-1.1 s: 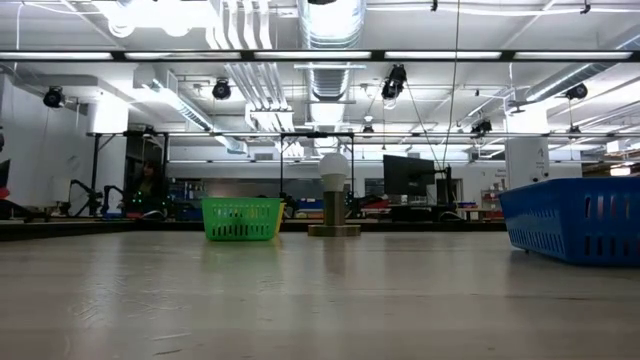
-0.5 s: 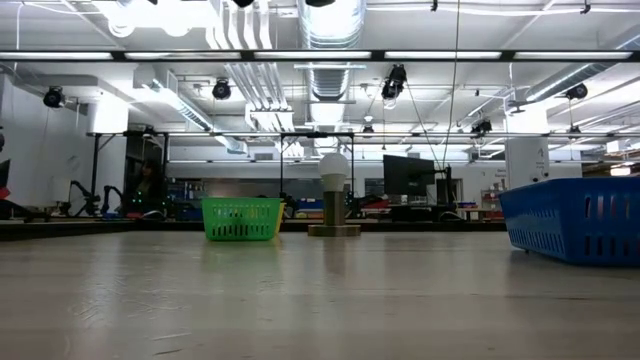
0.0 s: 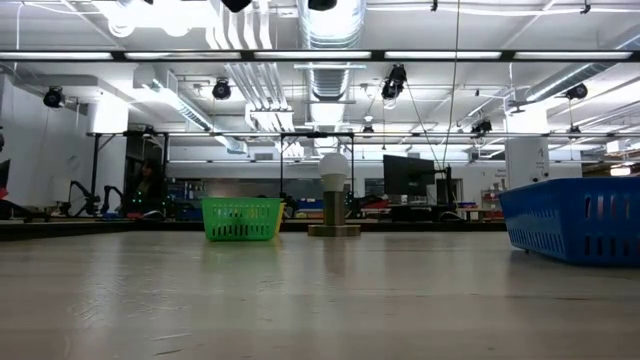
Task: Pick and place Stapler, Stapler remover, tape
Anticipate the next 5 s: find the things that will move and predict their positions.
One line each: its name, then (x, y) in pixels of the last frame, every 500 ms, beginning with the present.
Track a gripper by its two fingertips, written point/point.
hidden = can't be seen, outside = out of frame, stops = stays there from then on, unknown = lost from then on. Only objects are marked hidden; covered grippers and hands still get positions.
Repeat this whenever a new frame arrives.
small pale yellow tape roll: hidden hidden (246, 116) (245, 180) hidden hidden hidden hidden hidden hidden hidden
robot's left gripper: outside outside (235, 107)/(239, 104) (237, 179)/(242, 177) (244, 170)/(255, 158) (250, 26)/(250, 25) outside (157, 41)/(157, 39) (156, 53)/(156, 50) (149, 72)/(148, 69) (164, 104)/(164, 103)
robot's right gripper: outside outside outside outside outside (291, 3)/(291, 4) outside (412, 41)/(412, 41) (469, 55)/(469, 55) (486, 66)/(486, 66) (494, 92)/(494, 92)

